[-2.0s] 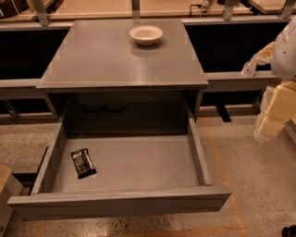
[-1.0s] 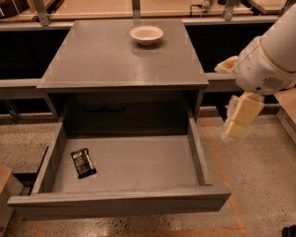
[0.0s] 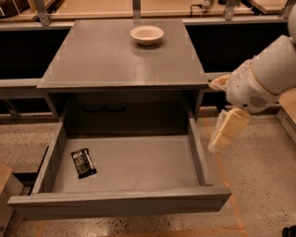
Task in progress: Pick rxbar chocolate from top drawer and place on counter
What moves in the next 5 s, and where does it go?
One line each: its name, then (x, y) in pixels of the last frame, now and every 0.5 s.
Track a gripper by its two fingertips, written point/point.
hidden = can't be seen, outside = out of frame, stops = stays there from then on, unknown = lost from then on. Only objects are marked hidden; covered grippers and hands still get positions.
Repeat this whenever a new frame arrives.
gripper with yellow padded fingers: (210, 85)/(212, 150) (172, 87)/(175, 144) (160, 88)/(163, 143) (153, 94)/(155, 147) (141, 103)/(144, 151) (140, 106)/(143, 153) (134, 109)/(136, 156) (118, 113)/(122, 157) (114, 115)/(117, 157) (109, 118)/(114, 160) (97, 120)/(102, 161)

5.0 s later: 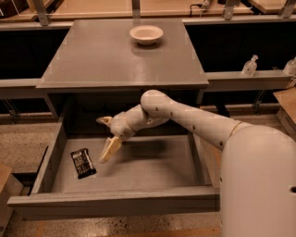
black rxbar chocolate bar: (83, 163) (83, 163) (83, 163) (83, 163) (83, 163) (83, 163) (83, 163) (82, 161) (81, 154) (83, 145) (86, 133)
gripper with yellow padded fingers: (97, 120)/(102, 161) (82, 125)/(90, 165) (76, 131)/(86, 172) (74, 137)/(85, 180) (78, 139)/(87, 182) (83, 140)/(89, 180) (83, 144)/(87, 175) (83, 146)/(85, 170) (83, 148)/(85, 160) (85, 145)/(86, 148) (87, 131)/(88, 134)

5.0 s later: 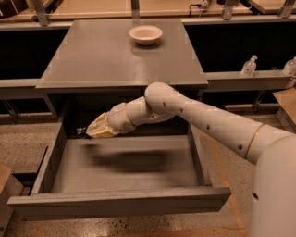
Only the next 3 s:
black rxbar chocolate bar: (86, 133) (90, 120) (97, 101) (111, 73) (113, 68) (116, 63) (123, 56)
gripper with yellow padded fingers: (87, 131)/(88, 134) (92, 117)/(93, 120) (101, 98)/(102, 101) (114, 69)/(115, 73) (115, 64)/(116, 68) (119, 59)/(120, 63) (125, 53)/(127, 56)

